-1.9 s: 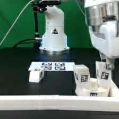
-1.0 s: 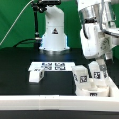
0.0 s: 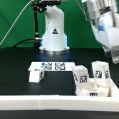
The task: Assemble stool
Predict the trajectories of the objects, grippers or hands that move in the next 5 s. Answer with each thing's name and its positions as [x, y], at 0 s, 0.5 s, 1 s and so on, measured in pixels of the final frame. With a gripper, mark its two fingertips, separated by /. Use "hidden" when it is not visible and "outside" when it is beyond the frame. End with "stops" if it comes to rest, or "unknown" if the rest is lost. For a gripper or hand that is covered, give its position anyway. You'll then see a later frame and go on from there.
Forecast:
white tagged stool leg: [101, 75] [101, 75] [101, 75] [101, 75] [101, 75] [101, 75] [101, 75] [100, 75] [101, 75] [103, 75] [105, 76]
white tagged stool leg: [81, 77] [81, 77] [81, 77] [81, 77] [81, 77] [81, 77] [81, 77] [81, 77] [81, 77] [82, 78] [85, 79]
gripper: [110, 57]/[116, 62] [107, 58]/outside [103, 58]/outside [101, 61]/outside [100, 65]/[117, 59] [101, 68]/[114, 63] [98, 70]/[110, 65] [101, 69]/[107, 66] [99, 69]/[108, 67] [98, 68]/[110, 67] [100, 68]/[112, 68]

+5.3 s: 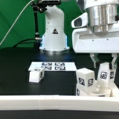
white tagged stool leg: [106, 76] [107, 77] [107, 77] [108, 77] stops
gripper: [100, 68]/[111, 68] [102, 68]/[109, 69] [104, 68]/[104, 70] [106, 68]/[102, 71] [111, 63]/[108, 67] [106, 64]/[115, 67] [103, 65]/outside [101, 68]/outside [102, 69]/outside [103, 71]/outside [101, 73]/[115, 67]

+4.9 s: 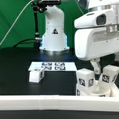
white tagged stool leg: [108, 78] [108, 78] [107, 79] [106, 79] [104, 79] [102, 78] [102, 78] [99, 78] [100, 78] stops
white tagged stool leg: [86, 81] [86, 81] [85, 81] [85, 81] [85, 82] [85, 81] [83, 80] [79, 77] [81, 77] stops
gripper: [101, 72]/[116, 67] [104, 72]/[111, 69] [102, 72]/[111, 70] [99, 71]/[112, 71] [99, 71]/[111, 71] [100, 71]/[109, 71] [103, 70]/[107, 71] [104, 70]/[102, 72] [107, 70]/[101, 72] [109, 62]/[102, 64] [103, 63]/[109, 64]

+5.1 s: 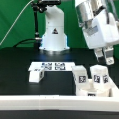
white tagged stool leg: [100, 78] [100, 78] [100, 78] [100, 78] [100, 78] [100, 78] [100, 78] [100, 78] [101, 78] [103, 78] [104, 78]
white tagged stool leg: [81, 77] [81, 77] [81, 77] [81, 77] [81, 77] [81, 77] [81, 77] [80, 77] [80, 77] [81, 78] [83, 79]
gripper: [102, 62]/[111, 63] [99, 62]/[115, 60] [97, 60]/outside [95, 62]/[118, 58] [97, 66]/[115, 62] [97, 71]/[112, 66] [96, 74]/[109, 69] [98, 73]/[107, 70] [97, 73]/[109, 71] [99, 72]/[111, 72] [100, 71]/[111, 73]

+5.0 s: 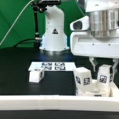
white tagged stool leg: [83, 79] [80, 78] [78, 76] [79, 76] [80, 75] [80, 75] stops
round white stool seat: [93, 90] [91, 90] [90, 89] [91, 89] stops
gripper: [100, 71]/[111, 73] [99, 71]/[106, 73] [100, 71]/[101, 73] [103, 71]/[100, 74] [108, 71]/[101, 73] [109, 70]/[99, 73] [102, 57]/[95, 58] [105, 54]/[101, 56] [87, 56]/[93, 56] [76, 58]/[89, 56] [72, 57]/[84, 56]

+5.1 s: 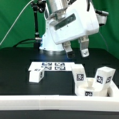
gripper: [72, 57]/[84, 56] [64, 58]/[83, 57] [57, 61]/[80, 58] [34, 66]/[58, 64] [29, 66]/[52, 65] [19, 72]/[40, 72] [17, 74]/[36, 75] [21, 75]/[40, 75] [23, 74]/[40, 75] [24, 74]/[41, 74] [27, 72]/[43, 75]

